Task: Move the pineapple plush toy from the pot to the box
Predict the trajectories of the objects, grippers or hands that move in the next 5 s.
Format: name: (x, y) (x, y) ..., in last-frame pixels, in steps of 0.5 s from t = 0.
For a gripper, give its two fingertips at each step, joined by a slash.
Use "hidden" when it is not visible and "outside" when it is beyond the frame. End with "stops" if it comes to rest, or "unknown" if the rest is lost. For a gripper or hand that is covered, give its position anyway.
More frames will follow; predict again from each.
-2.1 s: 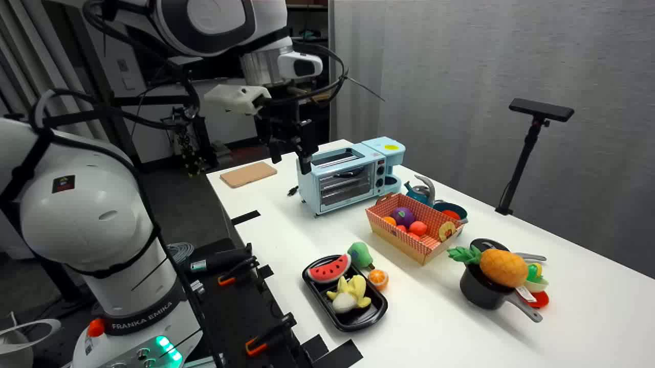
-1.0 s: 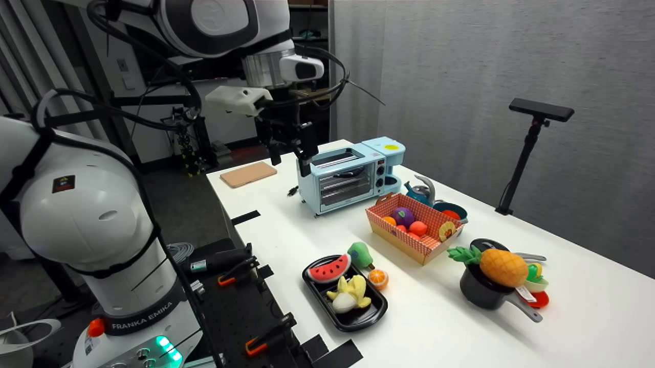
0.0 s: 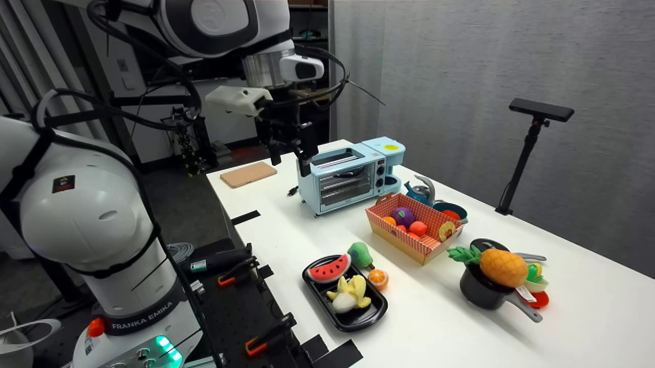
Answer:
gripper: (306, 174)/(279, 164) (310, 171)/(282, 161) (326, 172)/(300, 161) (356, 175)/(333, 160) (373, 181)/(355, 162) (390, 177)/(371, 156) (399, 170)/(379, 150) (418, 193)/(398, 169) (431, 221)/(411, 195) (442, 234)/(418, 211) (460, 234)/(431, 214)

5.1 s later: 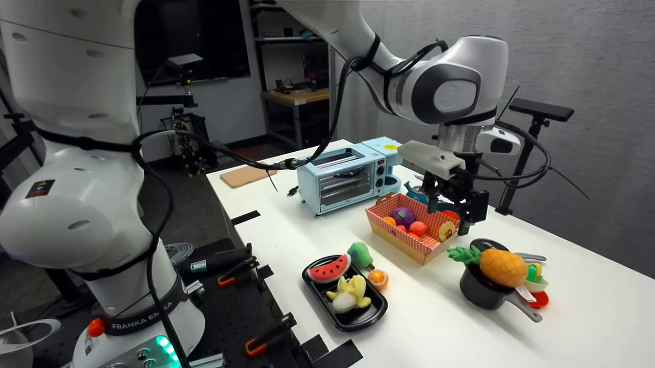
gripper: (462, 234)/(433, 214) (475, 239)/(444, 220) (481, 245)/(450, 225) (476, 244)/(445, 225) (473, 253)/(443, 234) (482, 255)/(451, 236) (499, 250)/(466, 233) (510, 254)/(477, 236) (514, 259)/(481, 241) (514, 263)/(481, 245) (518, 270)/(484, 251)

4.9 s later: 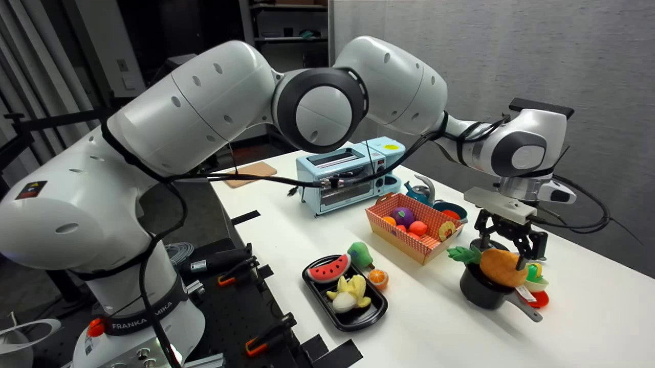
pineapple plush toy: (495, 265) (496, 267) (494, 267) (487, 261) (478, 249) (469, 230) (458, 218) (445, 215) (432, 212) (424, 209) (418, 207)
gripper: (518, 270)/(485, 250) (511, 278)/(480, 259) (506, 280)/(491, 271) (492, 269)/(486, 266) (480, 253)/(475, 250) (472, 234)/(467, 232) (460, 221)/(455, 219) (445, 215)/(439, 213) (435, 215)/(429, 213) (428, 211)/(423, 210) (422, 208)/(417, 207)

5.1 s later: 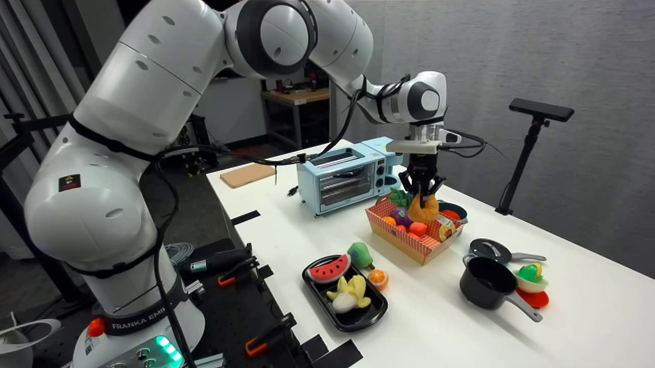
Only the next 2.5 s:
pineapple plush toy: (418, 206) (415, 207) (416, 215) (418, 222) (422, 229) (423, 230)
gripper: (422, 208)/(417, 207) (424, 208)/(409, 205) (424, 208)/(409, 205) (428, 208)/(405, 203) (430, 207)/(402, 201) (436, 208)/(407, 204)

